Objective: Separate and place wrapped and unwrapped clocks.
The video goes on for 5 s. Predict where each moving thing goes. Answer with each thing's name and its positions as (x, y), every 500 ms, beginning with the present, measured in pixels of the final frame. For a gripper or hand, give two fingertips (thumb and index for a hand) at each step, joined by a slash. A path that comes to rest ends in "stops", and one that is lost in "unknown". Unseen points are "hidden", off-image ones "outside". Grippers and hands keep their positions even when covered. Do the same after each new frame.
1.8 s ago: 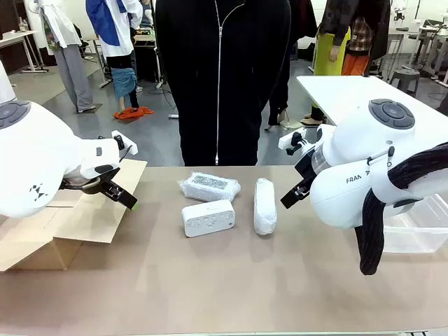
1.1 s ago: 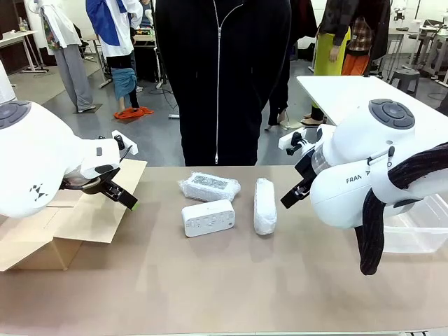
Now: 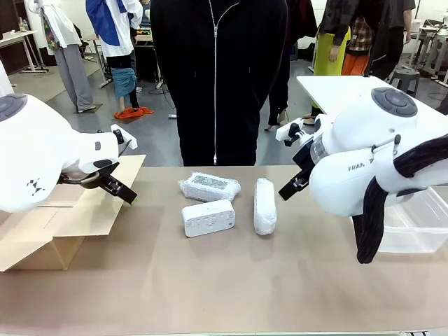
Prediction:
robot's left gripper: (133, 201)/(110, 186) (125, 183)/(103, 165) (100, 171)/(84, 147) (56, 161)/(48, 133) (26, 154)/(26, 128) (10, 154)/(16, 128) outside/(6, 121) stops
robot's right gripper: (305, 180)/(283, 196) (315, 155)/(295, 172) (326, 136)/(312, 152) (335, 130)/(328, 146) (360, 130)/(355, 147) (359, 130)/(356, 150) (364, 133)/(361, 153) (363, 133)/(361, 153) (364, 133)/(361, 153) (364, 134)/(362, 154) (380, 127)/(388, 148)

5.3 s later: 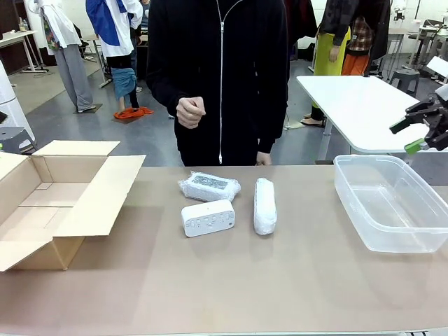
hand on the left: (204, 113)/(200, 114) (201, 116)/(197, 118) (203, 129)/(193, 143) (207, 139)/(192, 163) (208, 140)/(193, 163) (206, 139)/(192, 162) (202, 138)/(189, 161) (201, 136)/(190, 160) (201, 138)/(189, 164) stops
robot's right gripper: (391, 132)/(404, 151) (396, 137)/(411, 155) (397, 137)/(412, 155) (396, 137)/(412, 155) (396, 137)/(412, 155) (396, 137)/(412, 155) (396, 137)/(412, 155) (396, 137)/(412, 155) (396, 137)/(412, 155) (393, 135)/(409, 153) (366, 120)/(382, 141)

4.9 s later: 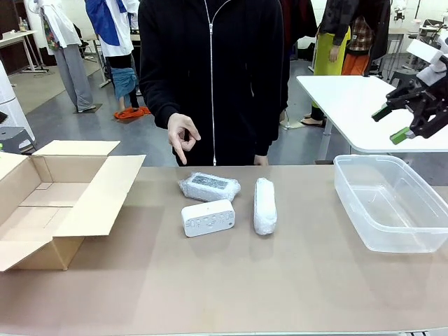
hand on the left: (199, 139)/(185, 164) (203, 143)/(190, 167) (206, 146)/(193, 169) (207, 145)/(194, 170) (208, 145)/(195, 170) (208, 144)/(195, 168) (208, 143)/(195, 167) stops
robot's right gripper: (372, 120)/(389, 141) (340, 125)/(354, 150) (302, 147)/(316, 173) (260, 159)/(275, 185) (246, 162)/(259, 187) (240, 164)/(246, 188) (241, 162)/(244, 186) (241, 163)/(244, 187) (241, 163)/(244, 187) (224, 174)/(226, 200) (201, 202)/(202, 232)

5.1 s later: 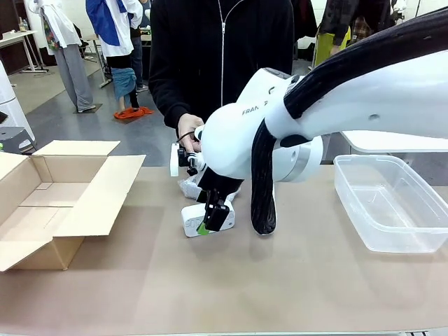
unwrapped white clock: (208, 218) (208, 218) (208, 218) (208, 218) (208, 218) (208, 218) (209, 218) (226, 201) (241, 180) (243, 157) (239, 149)
hand on the left: (209, 141)/(197, 165) (208, 141)/(195, 165) (207, 141)/(195, 165) (207, 141)/(194, 165) (208, 141)/(195, 165) (208, 141)/(195, 165) (208, 141)/(195, 165) (203, 108)/(196, 119) (196, 100)/(191, 103) (185, 142)/(180, 144) (180, 163)/(176, 165)
robot's right gripper: (201, 203)/(201, 232) (194, 199)/(193, 226) (191, 196)/(192, 221) (192, 204)/(194, 228) (205, 209)/(207, 232) (208, 216)/(210, 232) (209, 221)/(210, 226) (223, 210)/(224, 220) (243, 187)/(243, 188) (245, 159)/(244, 168) (240, 154)/(238, 160)

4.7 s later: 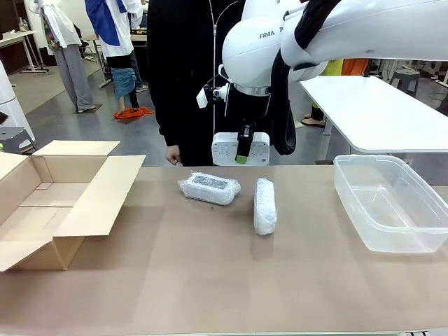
unwrapped white clock: (241, 149) (238, 149) (239, 149) (239, 149) (239, 149) (239, 149) (260, 134) (295, 125) (326, 135) (363, 148) (383, 161)
robot's right gripper: (242, 155)/(241, 160) (240, 151)/(238, 162) (240, 151)/(238, 162) (240, 151)/(238, 162) (240, 151)/(238, 162) (240, 151)/(238, 162) (264, 138)/(256, 146) (299, 129)/(286, 133) (331, 138)/(316, 140) (369, 157)/(353, 156) (389, 168)/(372, 167)

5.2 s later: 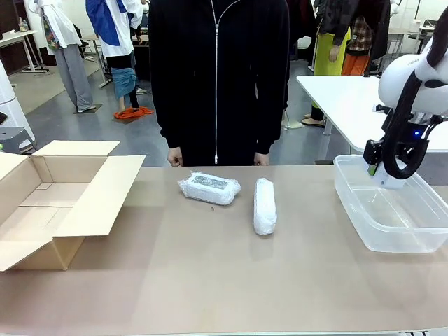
unwrapped white clock: (386, 167) (379, 187) (375, 199) stops
robot's right gripper: (388, 174)/(371, 173) (379, 195)/(363, 194) (378, 204)/(362, 203) (384, 197)/(358, 198) (387, 191)/(358, 193) (401, 170)/(370, 171) (407, 160)/(375, 160) stops

